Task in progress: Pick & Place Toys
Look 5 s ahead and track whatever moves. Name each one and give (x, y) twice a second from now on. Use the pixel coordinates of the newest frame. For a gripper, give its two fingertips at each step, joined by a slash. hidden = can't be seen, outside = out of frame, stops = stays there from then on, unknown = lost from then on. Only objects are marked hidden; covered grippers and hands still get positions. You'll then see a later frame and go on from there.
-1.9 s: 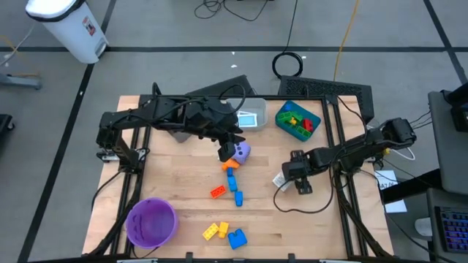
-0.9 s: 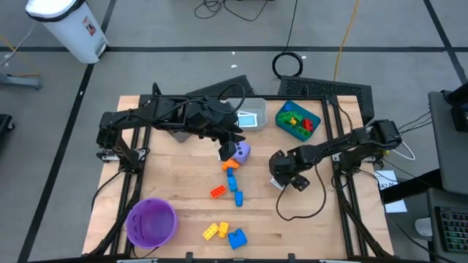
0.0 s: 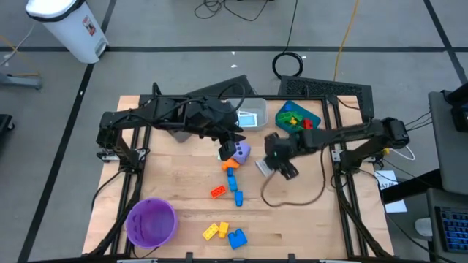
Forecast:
small white box: (265, 166) (253, 138) (240, 111) stops
robot's left gripper: (243, 130)/(245, 137) (246, 112)/(248, 120) (246, 116)/(248, 124) (246, 122)/(247, 130) (245, 123)/(246, 131) (245, 123)/(247, 131) (246, 122)/(248, 129) (240, 145)/(241, 153) (242, 159)/(244, 167) (227, 153)/(231, 159) (232, 169)/(237, 173)
robot's right gripper: (274, 167)/(267, 153) (254, 130)/(253, 116) (248, 122)/(249, 110) (246, 121)/(248, 106) (243, 119)/(247, 105) (248, 129)/(248, 111) (246, 133)/(244, 115) (251, 131)/(249, 113) (288, 127)/(284, 107) (306, 131)/(295, 117) (327, 130)/(308, 116)

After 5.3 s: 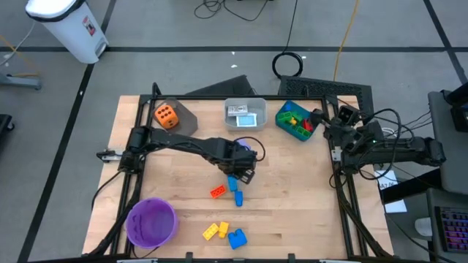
small blue brick: hidden (230, 172) hidden (230, 172) (231, 170) (235, 151) (237, 133) (243, 118) (259, 118) (261, 119) (262, 121)
robot's left gripper: (232, 171)/(238, 174) (232, 165)/(238, 167) (225, 171)/(238, 173) (224, 173)/(234, 173) (226, 171)/(236, 171) (227, 159)/(237, 160) (204, 126)/(214, 126) (239, 119)/(246, 118) (255, 119)/(260, 118) (259, 122)/(263, 120) (260, 121)/(263, 120)
robot's right gripper: (328, 125)/(308, 114) (315, 129)/(298, 119) (312, 137)/(294, 128) (311, 141)/(293, 131) (310, 143)/(292, 133) (307, 142)/(290, 132) (304, 139)/(289, 130) (280, 147)/(277, 127) (264, 135)/(269, 112) (262, 128)/(268, 107) (260, 135)/(263, 113)

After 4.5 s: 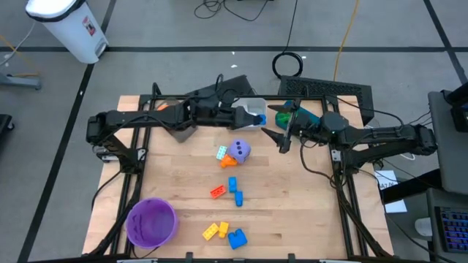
small blue brick: (261, 119) (262, 121) (262, 123) (263, 125) (274, 119) (293, 113) (300, 120) (299, 124) stops
robot's left gripper: (259, 122)/(263, 120) (260, 121)/(263, 120) (260, 126)/(264, 125) (260, 126)/(264, 125) (260, 116)/(264, 116) (259, 111)/(263, 111) (260, 116)/(264, 116) (260, 116)/(264, 118) stops
robot's right gripper: (262, 128)/(268, 107) (260, 135)/(263, 113) (257, 135)/(259, 118) (258, 130)/(259, 122) (268, 121)/(269, 114) (294, 117)/(298, 112) (299, 126)/(305, 122) (292, 125)/(301, 118) stops

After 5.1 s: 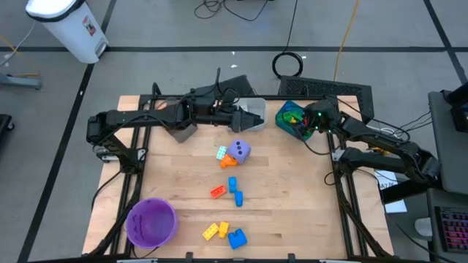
robot's left gripper: (260, 117)/(264, 121) (260, 117)/(264, 121) (260, 117)/(264, 121) (260, 117)/(264, 121) (261, 118)/(264, 122) (261, 118)/(264, 123) (261, 128)/(262, 133) (251, 141)/(252, 152) (218, 166)/(225, 180) (215, 188)/(222, 203) (214, 180)/(222, 194)
robot's right gripper: (291, 123)/(300, 117) (291, 123)/(300, 117) (291, 123)/(300, 117) (291, 123)/(300, 117) (291, 123)/(300, 117) (291, 123)/(300, 117) (290, 121)/(299, 115) (274, 124)/(273, 116) (263, 171)/(260, 155) (260, 164)/(260, 147) (262, 165)/(263, 148)

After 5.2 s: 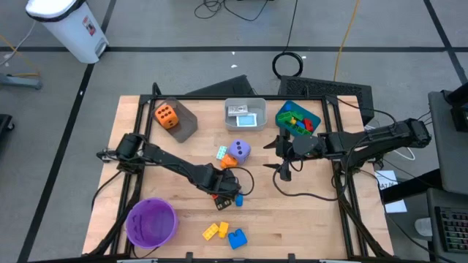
red-orange rectangular brick: (218, 191) (219, 193) hidden hidden (250, 153) (255, 148) (263, 142) (277, 134) (292, 125) (304, 119) (305, 124)
robot's left gripper: (214, 180)/(221, 194) (215, 183)/(221, 197) (214, 187)/(217, 194) (218, 180)/(222, 186) (253, 153)/(256, 159) (260, 145)/(263, 151) (261, 144)/(263, 151) (262, 139)/(264, 149) (260, 122)/(262, 132) (260, 118)/(262, 127) (260, 123)/(262, 133)
robot's right gripper: (263, 165)/(264, 149) (264, 165)/(264, 149) (264, 165)/(264, 149) (262, 164)/(262, 148) (258, 154)/(256, 138) (259, 149)/(256, 135) (260, 146)/(257, 138) (260, 138)/(259, 133) (281, 119)/(284, 114) (302, 123)/(307, 120) (294, 129)/(303, 123)

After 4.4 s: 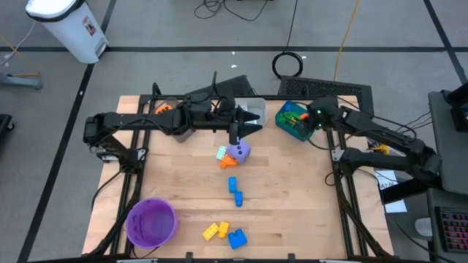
orange stepped block: (228, 161) (228, 161) (228, 161) (228, 161) (228, 161) (228, 162) (229, 162) (231, 162) (245, 150) (261, 132) (270, 129)
robot's left gripper: (260, 117)/(262, 127) (260, 121)/(262, 131) (247, 144)/(252, 155) (226, 154)/(231, 167) (229, 156)/(232, 169) (232, 154)/(234, 167) (229, 157)/(231, 168) (229, 163)/(230, 170) (253, 145)/(256, 152) (267, 119)/(269, 125) (273, 120)/(275, 127)
robot's right gripper: (301, 121)/(306, 118) (297, 129)/(305, 125) (279, 121)/(283, 116) (272, 137)/(272, 129) (270, 144)/(270, 135) (270, 144)/(270, 135) (270, 144)/(270, 135) (270, 145)/(270, 136) (271, 142)/(268, 131) (277, 138)/(269, 125) (269, 139)/(263, 126)

